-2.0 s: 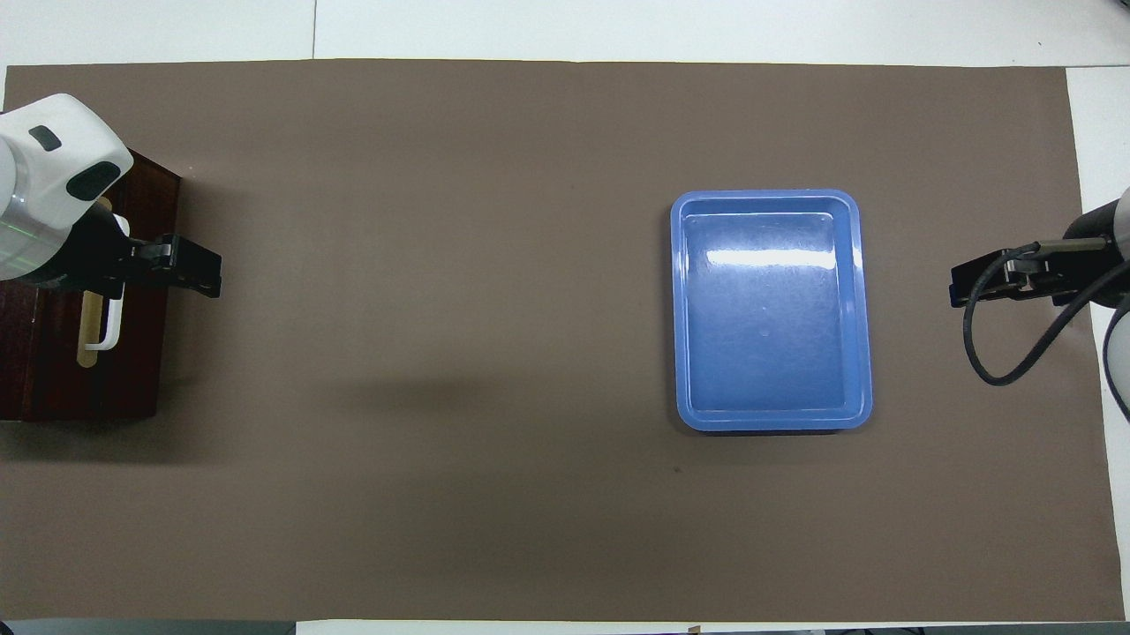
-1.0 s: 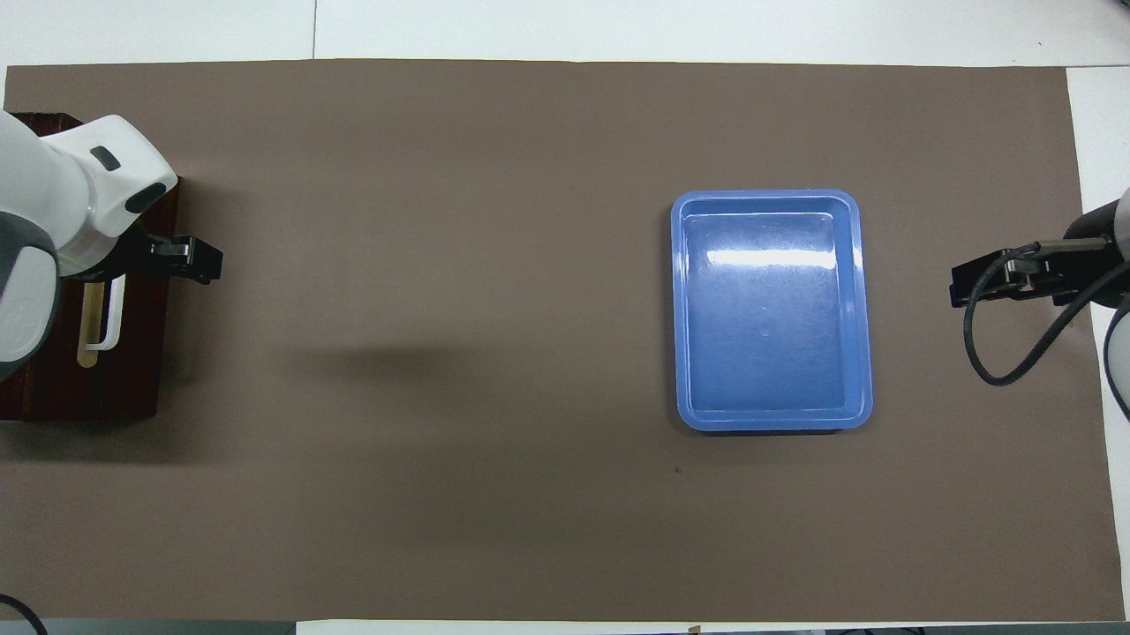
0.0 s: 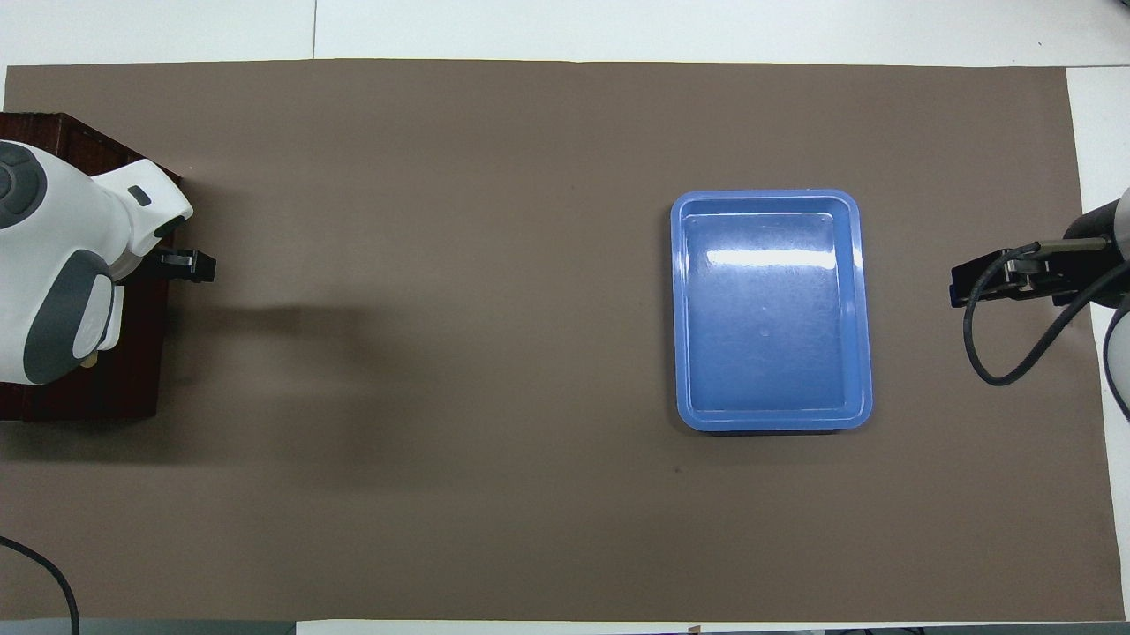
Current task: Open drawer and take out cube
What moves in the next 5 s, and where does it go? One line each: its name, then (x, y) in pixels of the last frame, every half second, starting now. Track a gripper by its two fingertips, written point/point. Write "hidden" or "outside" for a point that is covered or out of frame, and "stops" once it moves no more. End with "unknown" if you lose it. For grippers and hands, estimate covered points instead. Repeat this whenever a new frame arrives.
wooden drawer with white handle: (42, 275) (42, 275) (42, 275) (50, 275) (84, 275) (120, 275) (134, 275) stops
robot's left gripper: (192, 272)/(112, 263) (181, 272)/(99, 260) (187, 272)/(107, 259) (195, 271)/(115, 255) (243, 272)/(167, 250) (290, 282)/(219, 254) (294, 260)/(213, 238) (197, 210)/(108, 230) (128, 212)/(74, 283) (98, 243)/(77, 319) (114, 246)/(109, 319)

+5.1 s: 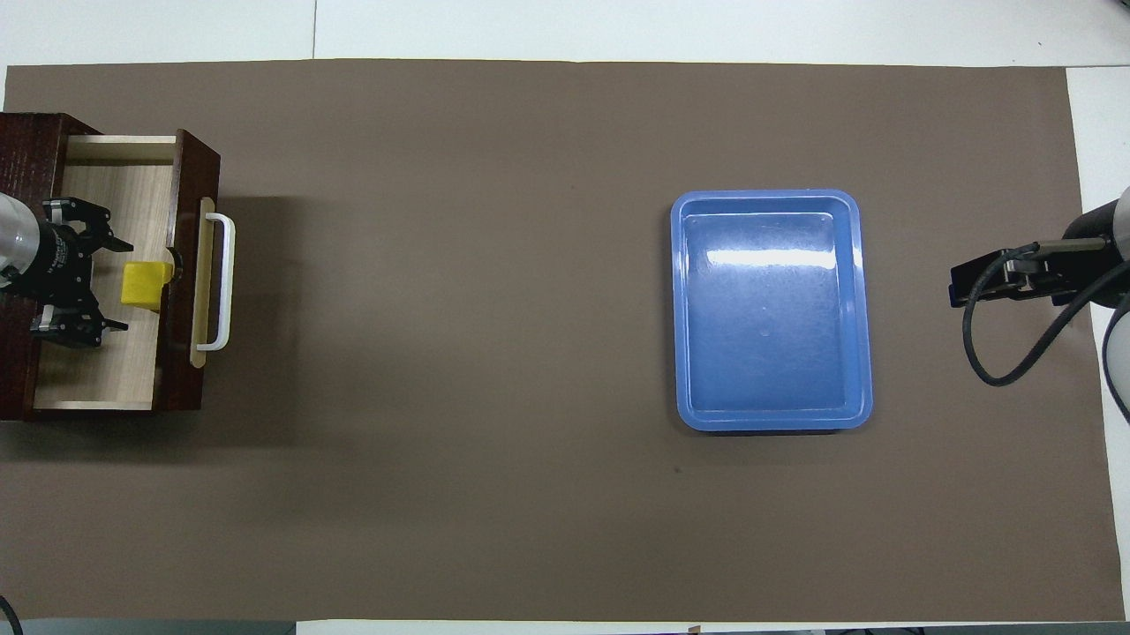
yellow cube: (147, 284) (146, 285) (142, 292) (208, 254) (322, 254) (416, 279) stops
robot's left gripper: (120, 249)/(115, 322) (136, 261)/(131, 330) (138, 272)/(135, 313) (154, 212)/(152, 258) (352, 237)/(351, 284) (398, 254)/(395, 302) stops
robot's right gripper: (1055, 293)/(958, 295) (1054, 293)/(958, 295) (1052, 293)/(956, 295) (1046, 293)/(951, 295) (980, 320)/(896, 297) (795, 342)/(745, 277) (639, 325)/(625, 249) (526, 305)/(531, 233) (446, 330)/(447, 254) (437, 334)/(435, 257) (435, 332)/(432, 253)

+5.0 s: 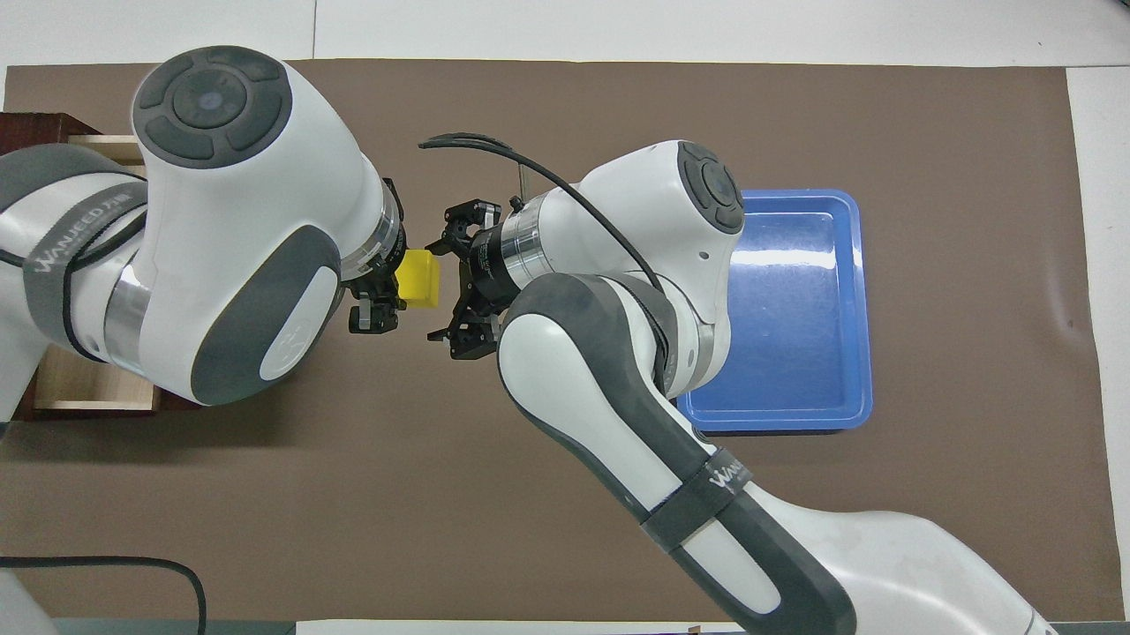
yellow cube: (415, 279) (417, 279) (419, 280) (421, 282) (422, 287) (421, 289) (419, 289) (447, 276) (492, 254) (635, 219) (706, 248)
robot's left gripper: (396, 253)/(394, 301) (399, 254)/(396, 302) (399, 254)/(396, 302) (399, 257)/(397, 304) (399, 260)/(396, 307) (401, 266)/(397, 313) (392, 237)/(388, 317) (328, 216)/(320, 297) (278, 236)/(264, 311) (249, 239)/(233, 311) (201, 232)/(182, 303)
robot's right gripper: (435, 332)/(432, 253) (429, 336)/(427, 256) (424, 335)/(424, 253) (419, 342)/(421, 262) (419, 338)/(421, 264) (420, 317)/(423, 270) (427, 316)/(428, 269) (457, 300)/(458, 253) (489, 286)/(490, 240) (651, 240)/(648, 196) (708, 278)/(700, 237)

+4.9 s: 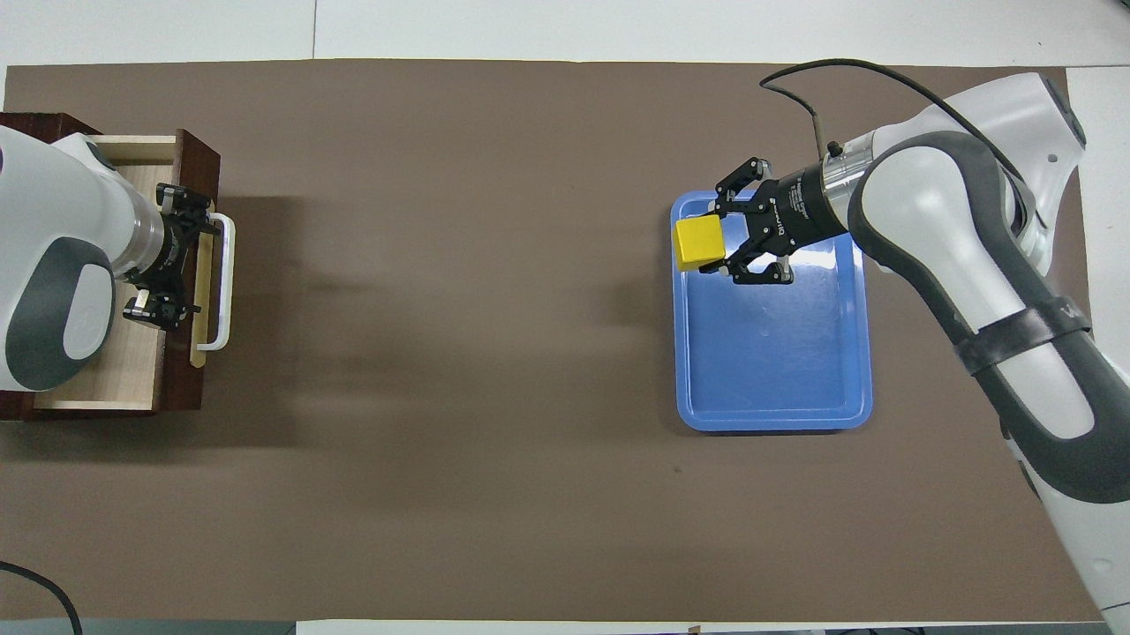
wooden drawer with white handle: (134, 275) (88, 277) (42, 277) stops
yellow cube: (699, 242) (727, 266) (743, 265) (736, 265) (725, 266) stops
robot's left gripper: (208, 232)/(190, 302) (147, 233)/(125, 304) (91, 242)/(65, 312) (81, 217)/(51, 291) (177, 181)/(125, 253) (168, 251)/(74, 276) (165, 297)/(71, 308) (175, 306)/(84, 304) stops
robot's right gripper: (702, 266)/(695, 225) (730, 289)/(721, 250) (747, 285)/(739, 248) (738, 284)/(731, 249) (726, 283)/(719, 248) (719, 287)/(712, 252) (726, 300)/(714, 243) (737, 286)/(720, 224) (838, 273)/(790, 216) (986, 291)/(900, 279) (1049, 340)/(955, 350)

